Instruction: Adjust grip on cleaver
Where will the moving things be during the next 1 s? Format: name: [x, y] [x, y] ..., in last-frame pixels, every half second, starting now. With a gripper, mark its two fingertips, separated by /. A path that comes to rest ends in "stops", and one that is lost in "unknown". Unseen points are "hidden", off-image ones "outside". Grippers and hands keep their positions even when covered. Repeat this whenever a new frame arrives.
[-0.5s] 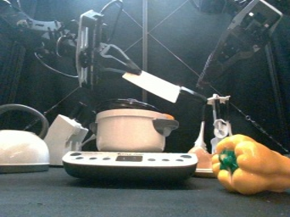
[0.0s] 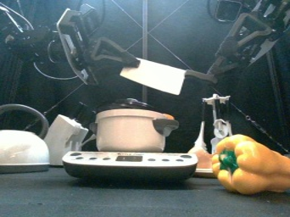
toy cleaver with black handle: [161, 76] [175, 70] [188, 66]
left gripper: [139, 63]/[137, 65] [152, 58]/[150, 60] [164, 53]/[161, 55]
right gripper: [210, 73]/[209, 83] [219, 68]/[212, 82] [228, 68]/[224, 76]

